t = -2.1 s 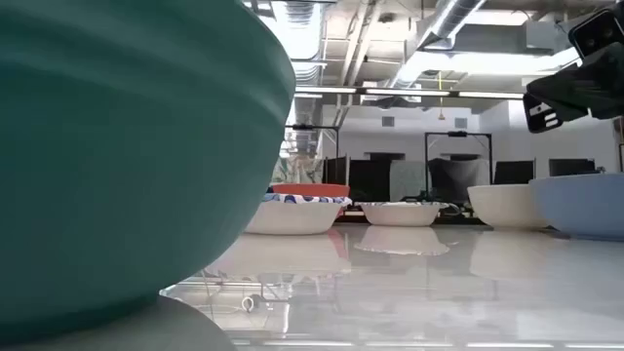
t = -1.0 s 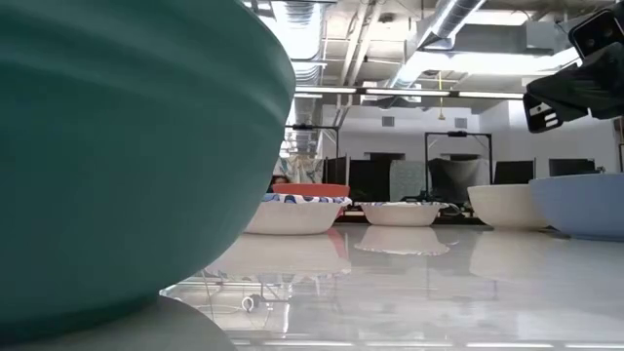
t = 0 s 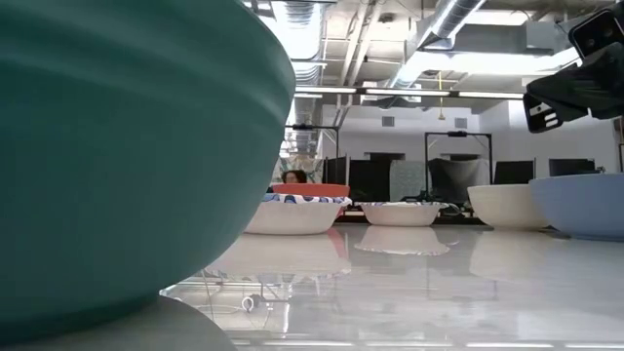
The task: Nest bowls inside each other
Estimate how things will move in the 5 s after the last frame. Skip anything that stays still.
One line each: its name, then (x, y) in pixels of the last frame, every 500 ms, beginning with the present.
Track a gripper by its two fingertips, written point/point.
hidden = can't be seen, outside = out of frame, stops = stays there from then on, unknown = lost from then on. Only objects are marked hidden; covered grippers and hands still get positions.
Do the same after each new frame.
robot's left gripper: (119, 64)/(63, 39) (116, 38)/outside (130, 31)/outside (145, 55)/(120, 26) (148, 26)/outside (151, 14)/outside (150, 5)/outside (142, 25)/outside (140, 29)/outside (139, 34)/(136, 6) (139, 36)/(137, 10)
robot's right gripper: (530, 94)/(527, 96) (524, 14)/(521, 17) outside/(523, 1) outside/(520, 2) (490, 18)/(490, 21) (468, 2)/(468, 4) (426, 16)/(430, 25) (386, 74)/(394, 73) (388, 156)/(394, 147) (400, 215)/(401, 200) (404, 227)/(404, 211)

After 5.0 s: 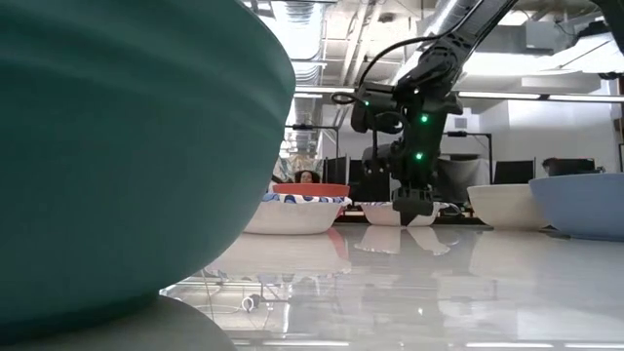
patterned paper bowl: (403, 214) (405, 211) (402, 197) (378, 159) (341, 121) (304, 108) (294, 123) (300, 150) (297, 168) (294, 172) (297, 178)
robot's right gripper: (404, 227)/(404, 211) (404, 220)/(404, 217) (404, 210)/(404, 209) (372, 162)/(372, 162) (337, 120)/(337, 120) (309, 107)/(309, 107) (320, 110)/(320, 109) (328, 143)/(328, 143) (324, 163)/(324, 163) (321, 167)/(320, 167) (325, 181)/(325, 181)

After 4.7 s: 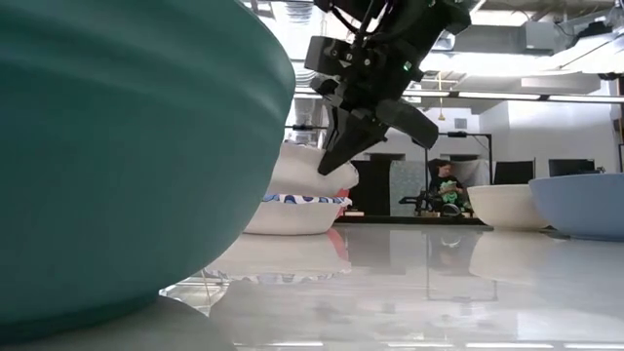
patterned paper bowl: (294, 173) (299, 181) (298, 185) (297, 193) (297, 205) stops
robot's left gripper: (137, 40)/(136, 15) (138, 40)/(136, 15) (138, 40)/(136, 15) (137, 40)/(136, 15) (137, 40)/(135, 15) (136, 42)/(133, 16) (136, 42)/(133, 17) (137, 42)/(134, 18) (136, 59)/(133, 39) (135, 66)/(134, 46) (135, 66)/(134, 46)
robot's right gripper: (321, 169)/(321, 169) (325, 181)/(325, 180) (325, 183)/(322, 179) (322, 183)/(315, 174) (319, 175)/(308, 163) (402, 178)/(388, 174) (547, 172)/(555, 173) outside outside outside outside

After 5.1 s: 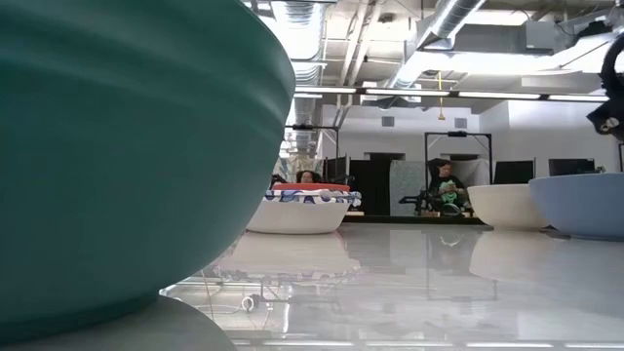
patterned paper bowl: hidden hidden hidden (440, 136) (332, 120) (308, 120) (303, 124) (300, 133) (303, 152) (303, 169) (303, 178)
robot's right gripper: outside outside outside (429, 127)/(429, 127) (328, 116)/(328, 115) (320, 119)/(320, 119) (316, 125)/(316, 125) (313, 139)/(313, 139) (307, 155)/(307, 155) (308, 172)/(308, 172) (310, 181)/(310, 180)

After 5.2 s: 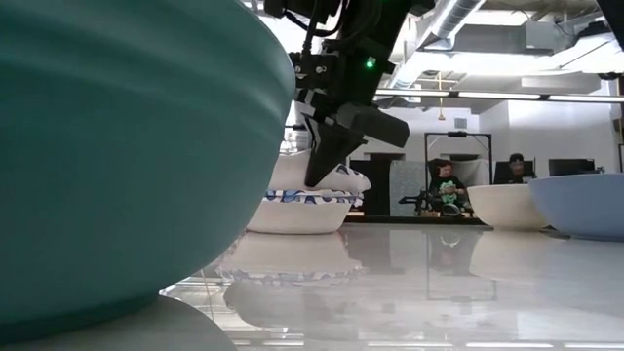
patterned paper bowl: (302, 178) (295, 177) (293, 184) (296, 196) (299, 195) (303, 195) stops
robot's right gripper: (309, 182)/(309, 182) (303, 180)/(300, 177) (302, 181)/(298, 174) (307, 184)/(301, 174) (323, 186)/(313, 175) (361, 175)/(349, 164) (450, 156)/(445, 147) (507, 104)/(517, 102) (562, 106)/(577, 106) (572, 135)/(587, 133) (530, 154)/(545, 151)

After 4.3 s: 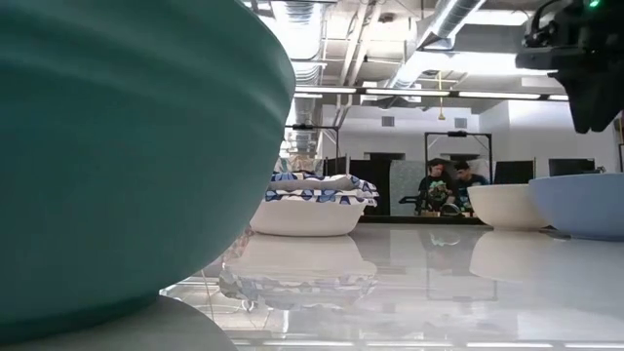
light blue bowl: (607, 206) (607, 206) (607, 206) (608, 206) (610, 205) (598, 204) (564, 202) (525, 198) (478, 191) (446, 174) (408, 138)
robot's right gripper: (582, 130)/(598, 128) (545, 149)/(556, 146) (523, 159)/(549, 154) (538, 175)/(565, 168) (557, 192)/(579, 186) (564, 195)/(566, 194) (514, 189)/(515, 189) (489, 177)/(489, 177) (458, 171)/(458, 171) (434, 166)/(434, 166) (397, 126)/(397, 126)

